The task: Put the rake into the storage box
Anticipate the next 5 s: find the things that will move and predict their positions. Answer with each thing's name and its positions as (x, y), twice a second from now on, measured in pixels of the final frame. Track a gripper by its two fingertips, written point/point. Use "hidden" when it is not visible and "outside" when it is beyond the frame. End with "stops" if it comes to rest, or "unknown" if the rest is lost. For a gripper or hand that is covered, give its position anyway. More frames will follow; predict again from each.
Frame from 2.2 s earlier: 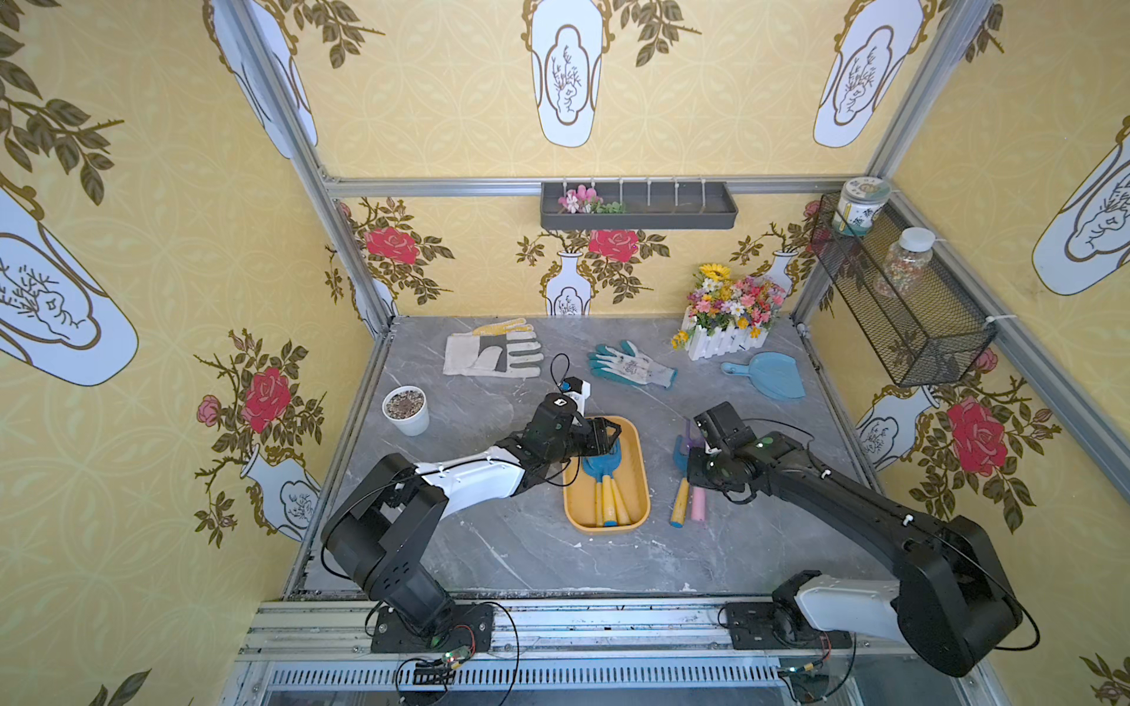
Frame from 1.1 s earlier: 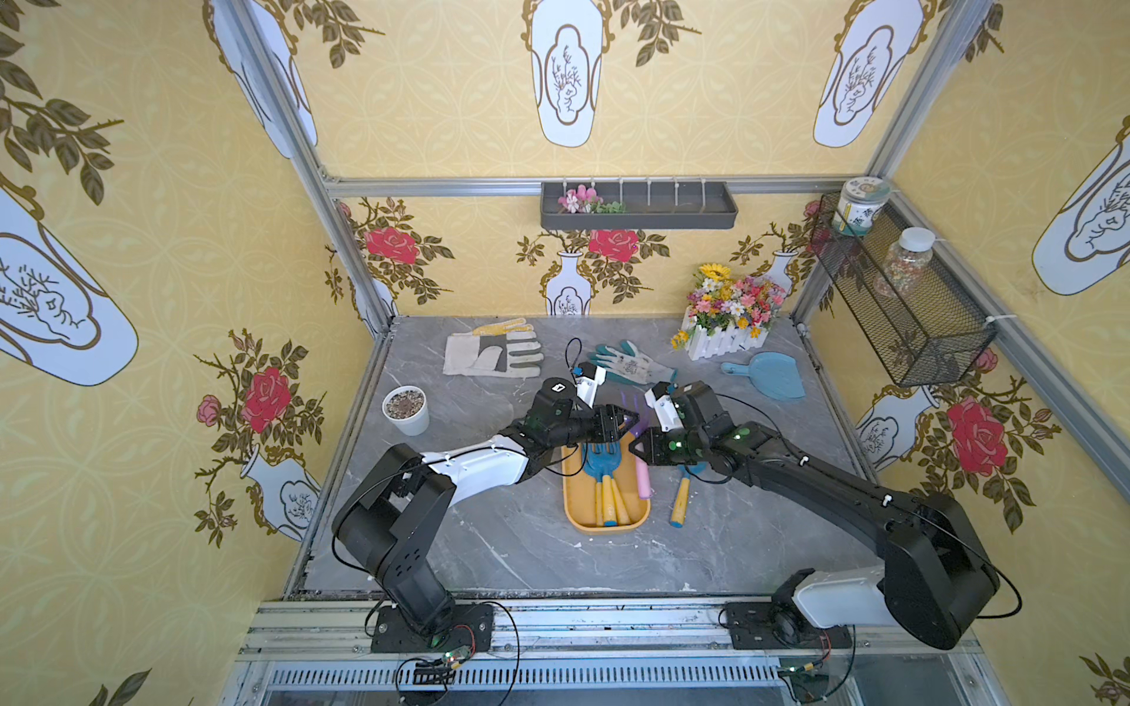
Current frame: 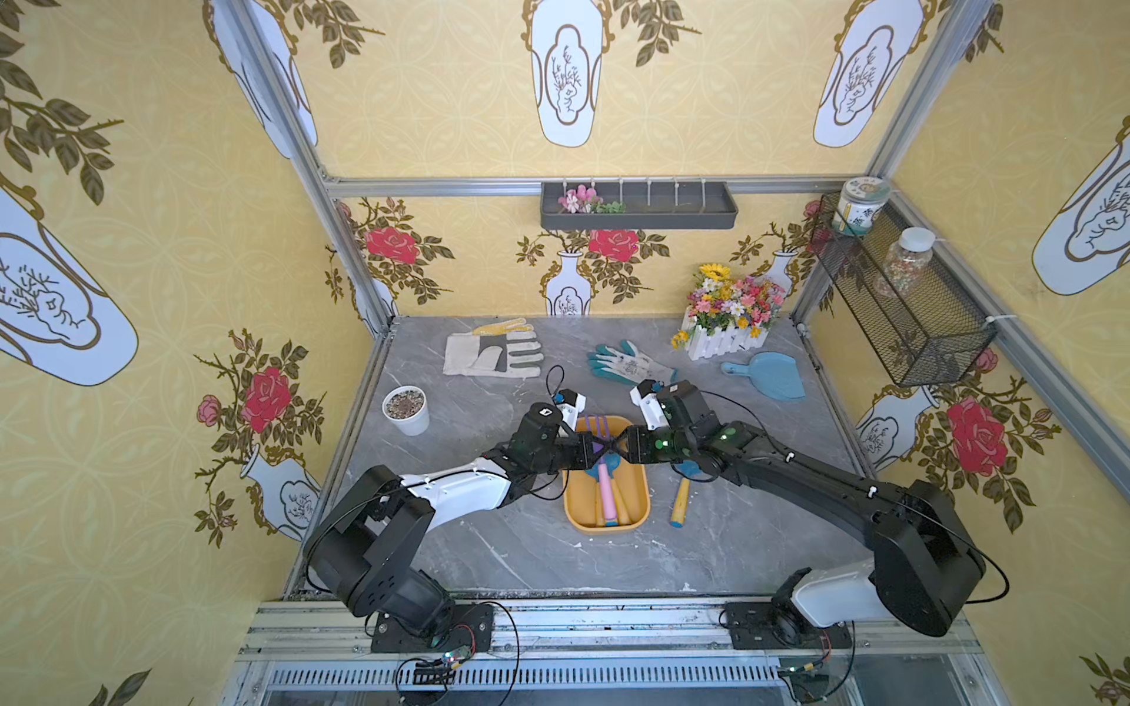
blue rake with yellow handle: (682, 478) (682, 478) (682, 478) (682, 478) (682, 478) (682, 478) (681, 475) (678, 457) (652, 443) (631, 437) (617, 458)
robot's left gripper: (606, 446)/(608, 446) (601, 448)/(604, 448) (598, 459)/(607, 458) (592, 425)/(606, 424) (579, 427)/(590, 426) (585, 424)/(599, 422) (584, 426)/(600, 424) (593, 423)/(612, 420) (617, 420)/(633, 419) (625, 420)/(632, 419) (619, 432)/(621, 432)
robot's right gripper: (611, 446)/(626, 445) (614, 446)/(629, 446) (618, 448)/(633, 447) (618, 449)/(633, 448) (623, 449)/(638, 450) (670, 470)/(689, 472) (672, 485)/(681, 486) (676, 467)/(684, 468) (652, 436)/(660, 437) (622, 446)/(629, 445) (618, 448)/(631, 448)

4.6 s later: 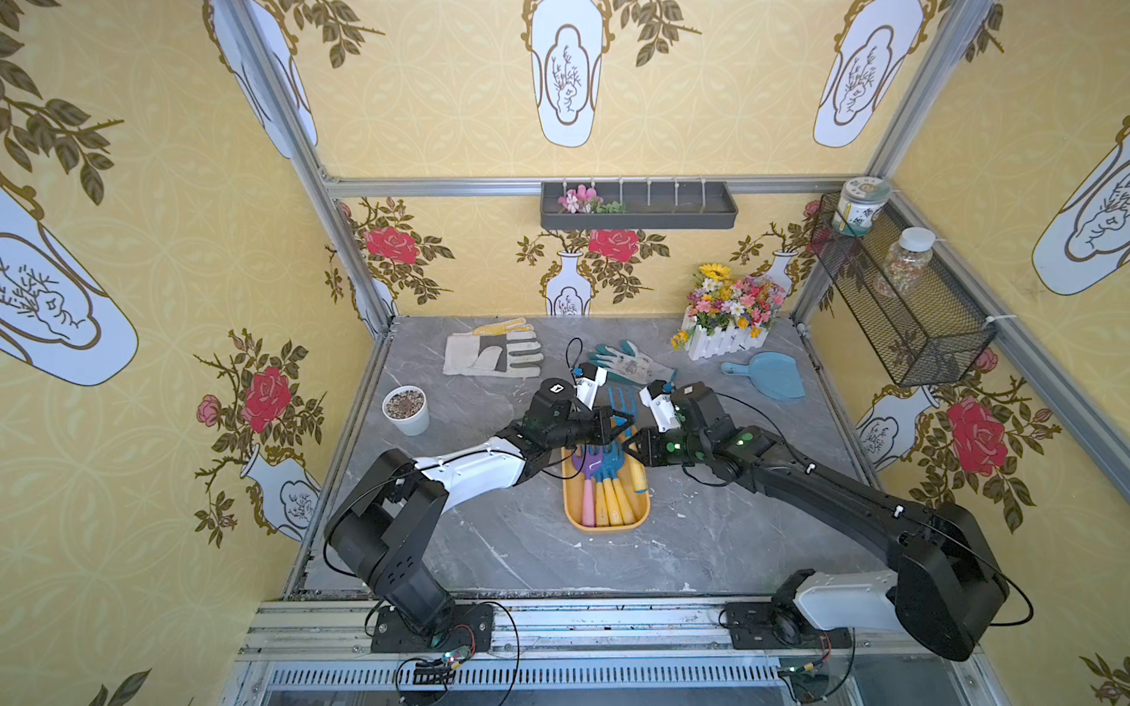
blue rake with yellow handle: (629, 439) (614, 462) (616, 471) (619, 473) (621, 476) (621, 477) (621, 477) (617, 475) stops
robot's left gripper: (631, 419)/(631, 419) (615, 438)/(617, 438) (617, 452)/(619, 452) (627, 458)/(629, 458) (621, 461)/(632, 461) (620, 441)/(626, 442) (617, 432)/(622, 432) (614, 436)/(619, 436) (609, 437)/(615, 437) stops
robot's right gripper: (622, 447)/(629, 447) (620, 448)/(633, 447) (624, 448)/(637, 447) (628, 448)/(641, 447) (628, 447)/(641, 447) (633, 448)/(640, 448) (633, 457)/(639, 457) (616, 456)/(622, 455) (607, 458)/(614, 457) (607, 469)/(621, 465) (613, 481)/(626, 477)

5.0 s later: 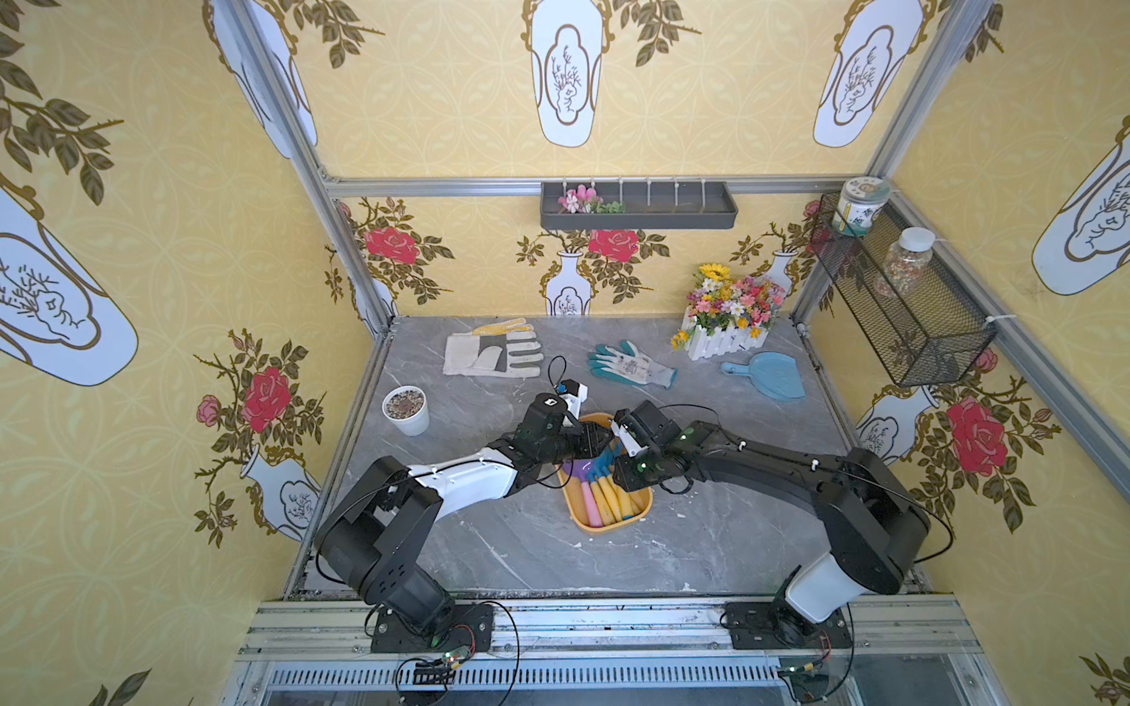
robot's left gripper: (605, 435)/(614, 434) (614, 429)/(624, 429) (614, 437)/(625, 436) (614, 440)/(626, 439) (611, 438)/(623, 438) (590, 395)/(631, 396) (439, 396)/(484, 385) (390, 413)/(435, 393) (409, 434)/(450, 418) stops
robot's right gripper: (614, 480)/(627, 476) (633, 438)/(647, 436) (647, 440)/(662, 439) (648, 445)/(663, 444) (648, 449)/(662, 448) (658, 434)/(673, 434) (711, 438)/(756, 435) (713, 428)/(757, 425) (720, 431)/(766, 431) (730, 419)/(773, 421) (722, 428)/(763, 429)

